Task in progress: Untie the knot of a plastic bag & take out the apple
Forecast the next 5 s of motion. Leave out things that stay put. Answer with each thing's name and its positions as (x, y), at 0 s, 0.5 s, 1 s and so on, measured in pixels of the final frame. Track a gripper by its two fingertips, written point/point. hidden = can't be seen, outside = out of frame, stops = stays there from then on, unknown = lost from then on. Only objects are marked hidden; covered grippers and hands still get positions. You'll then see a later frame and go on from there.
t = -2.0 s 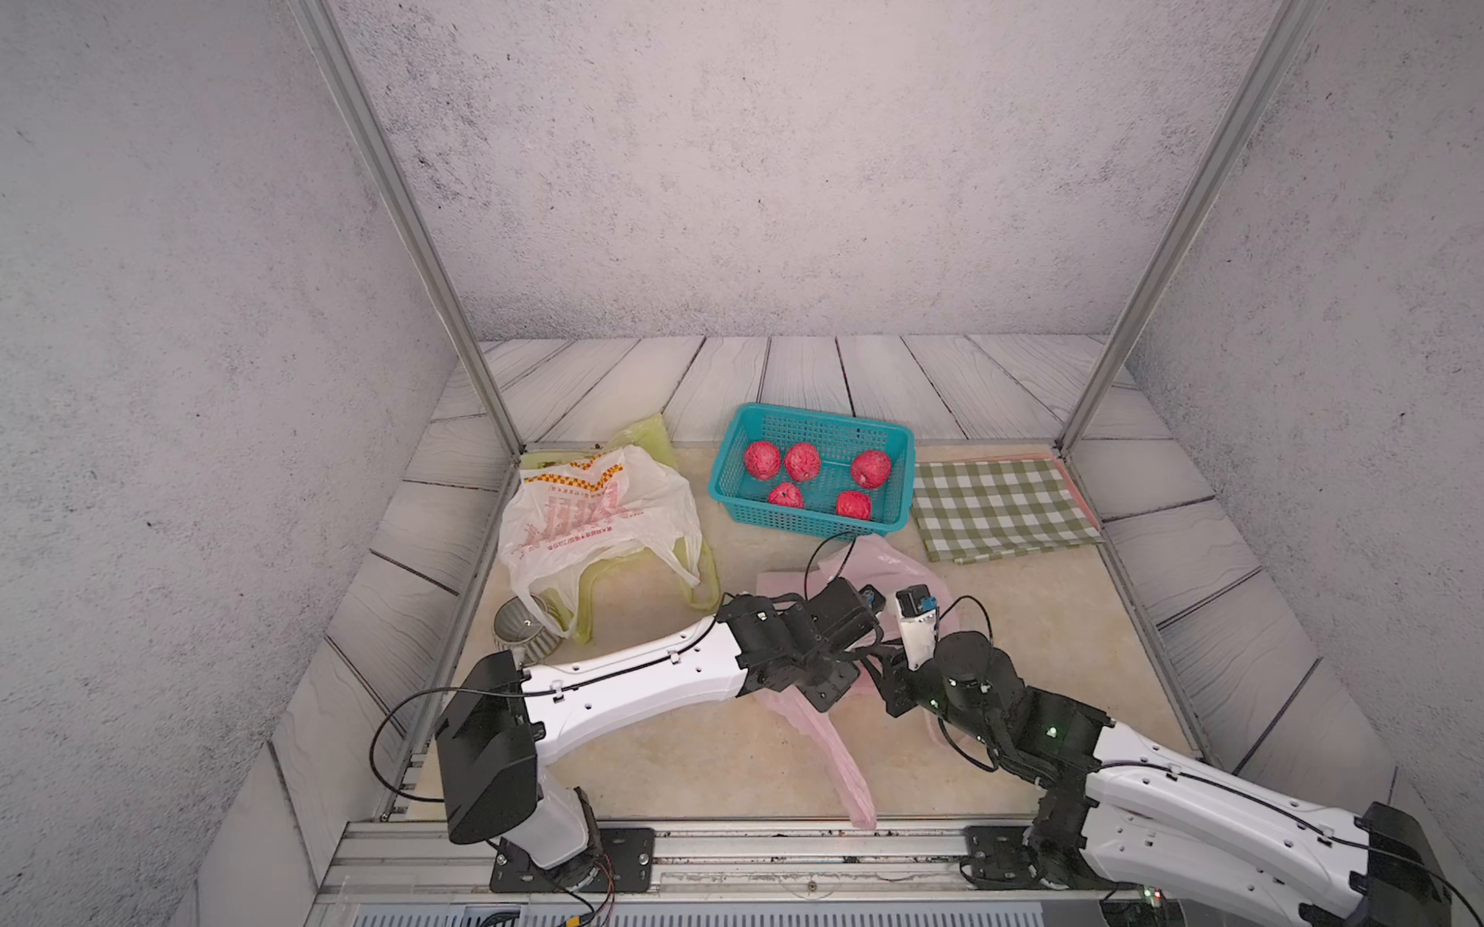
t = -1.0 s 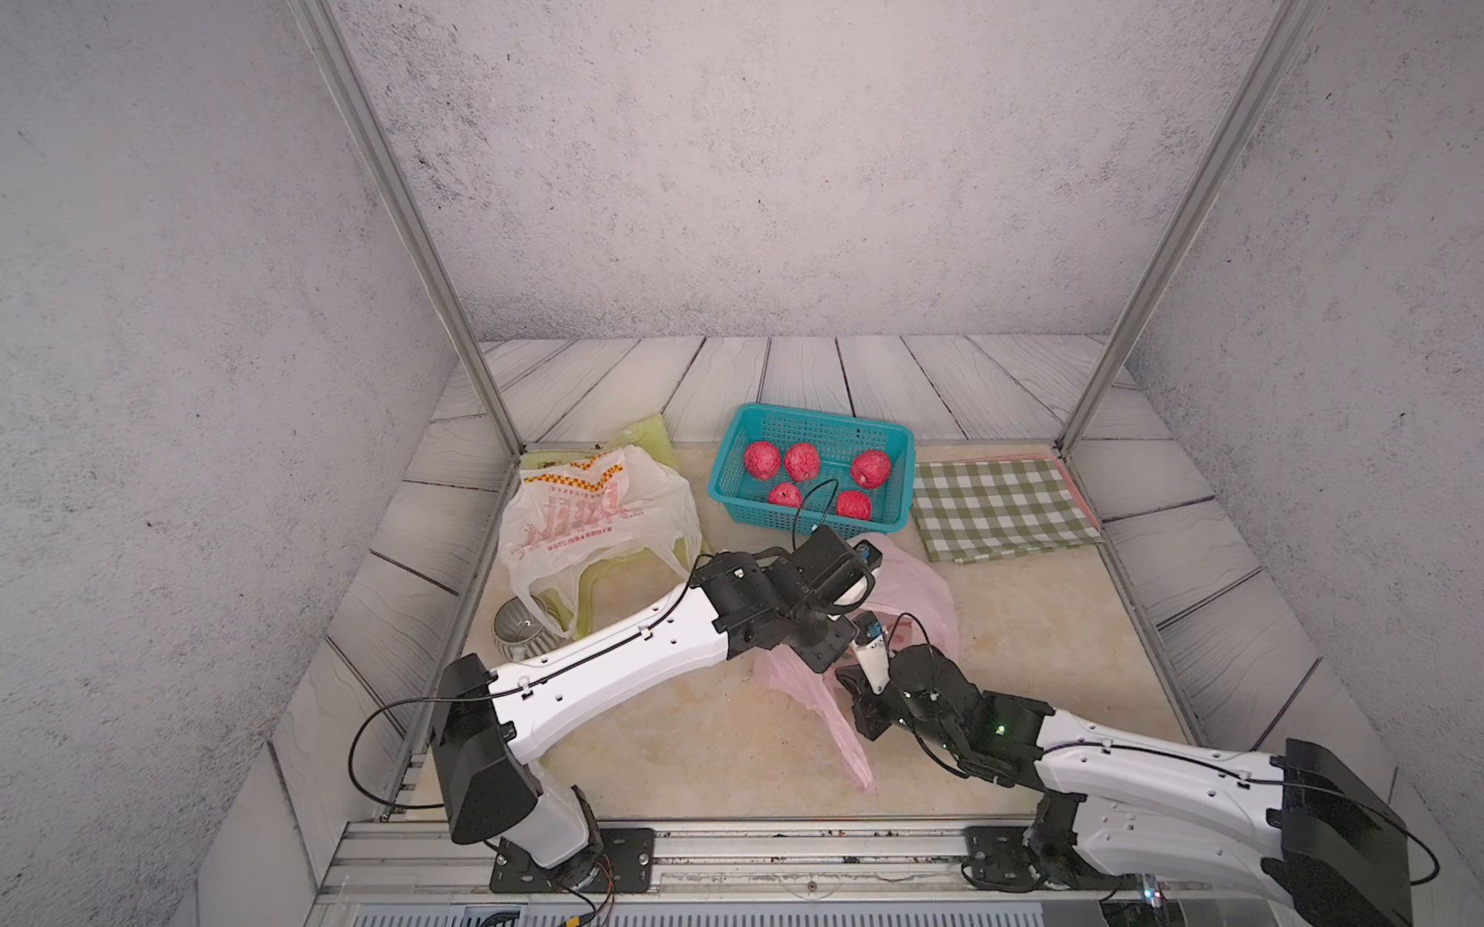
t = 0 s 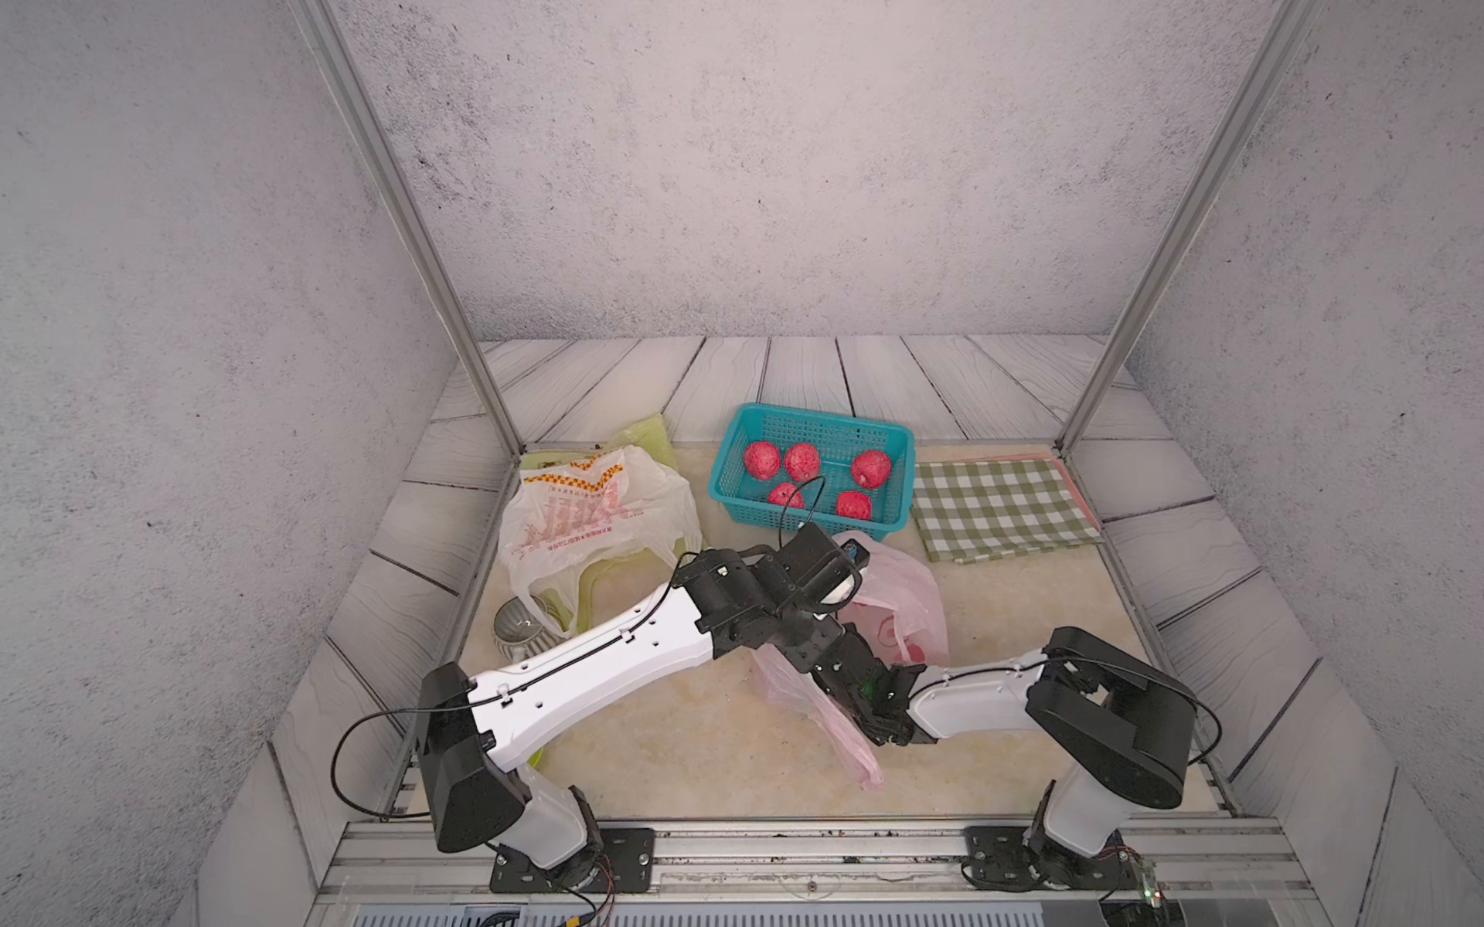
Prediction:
pink plastic bag: (851, 630) (846, 635) (842, 630) (846, 626) (839, 628) (839, 644) (835, 648) (836, 647) (835, 647) (832, 647) (830, 658)
red apple: hidden hidden hidden (816, 665) (837, 674) (890, 596) (853, 494) hidden (828, 477) stops
robot's left gripper: (816, 628)/(817, 630) (812, 623)/(813, 624) (809, 619)/(810, 620) (792, 619)/(793, 620) (792, 635)/(793, 636) (778, 684)/(779, 685) (762, 699)/(787, 719) (762, 647)/(803, 677) (760, 646)/(800, 674) (775, 609)/(814, 626) (790, 621)/(825, 626)
robot's right gripper: (776, 656)/(824, 631) (760, 645)/(809, 620) (768, 638)/(795, 624) (791, 684)/(815, 665) (808, 692)/(829, 668) (857, 600)/(890, 580) (825, 473)/(854, 471) (816, 463)/(841, 463) (811, 462)/(852, 461) (838, 497)/(850, 497) (809, 610)/(811, 609)

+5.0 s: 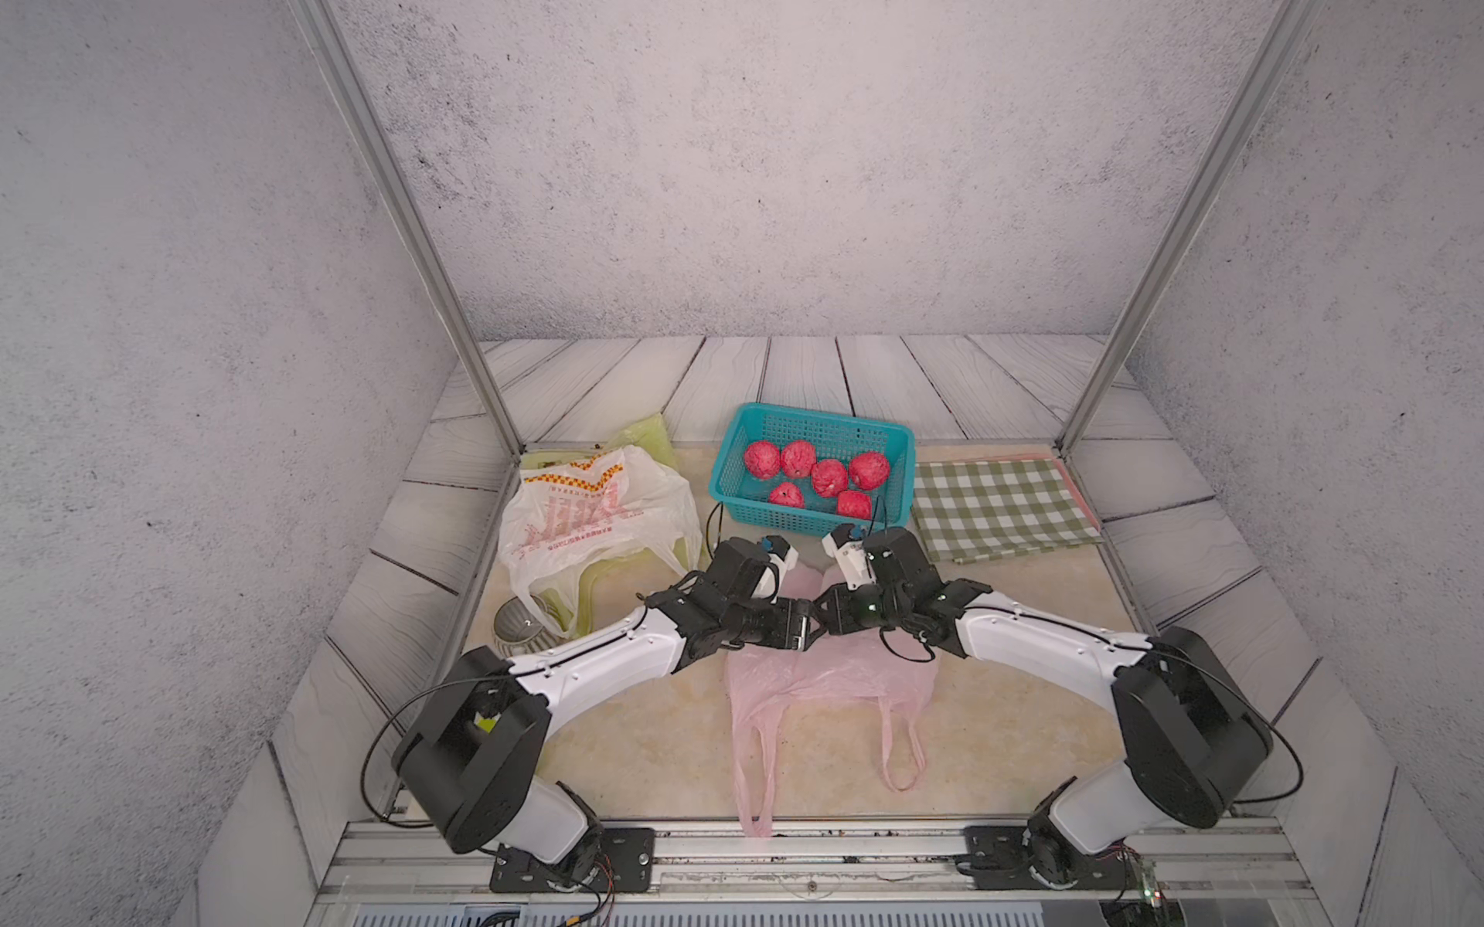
robot's left gripper: (790, 621)/(825, 626) (764, 645)/(795, 637) (751, 639)/(781, 628) (762, 601)/(790, 595) (806, 597)/(815, 595) (743, 610)/(752, 606) (789, 569)/(802, 567) (786, 667)/(800, 665) (743, 672)/(754, 668) (719, 608)/(757, 601) (692, 652)/(733, 636)
robot's right gripper: (809, 610)/(811, 609) (847, 649)/(852, 649) (914, 647)/(923, 648) (916, 596)/(919, 597) (846, 589)/(847, 589) (911, 604)/(912, 604) (884, 570)/(885, 570) (840, 656)/(841, 656) (857, 677)/(862, 679) (894, 593)/(940, 597) (913, 645)/(963, 652)

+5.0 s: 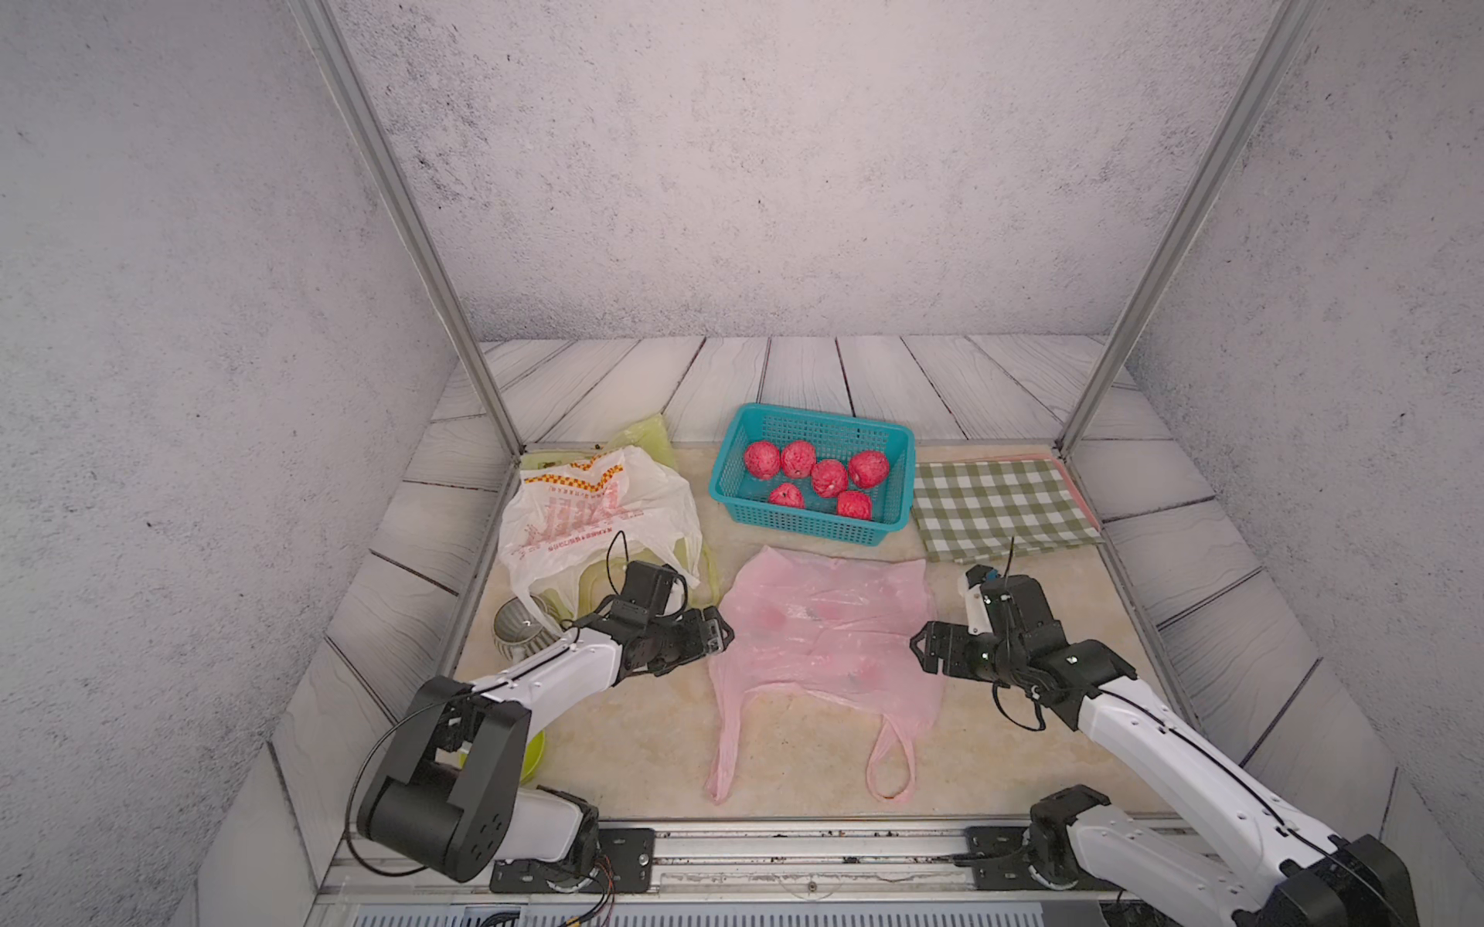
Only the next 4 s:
pink plastic bag: (826, 644) (834, 638) (740, 542) (635, 492) (609, 502) stops
robot's left gripper: (691, 651)/(732, 634) (740, 628)/(741, 627) (674, 494)/(676, 494) (533, 479)/(534, 478) (508, 521)/(510, 517) (482, 517)/(515, 474) (600, 584)/(652, 580) (583, 567)/(640, 573) (574, 556)/(629, 556)
robot's right gripper: (913, 643)/(963, 651) (918, 644)/(968, 653) (923, 641)/(973, 649) (921, 641)/(970, 650) (917, 639)/(965, 648) (964, 573)/(1029, 585) (980, 601)/(1045, 604) (977, 551)/(1038, 557) (978, 558)/(1037, 565)

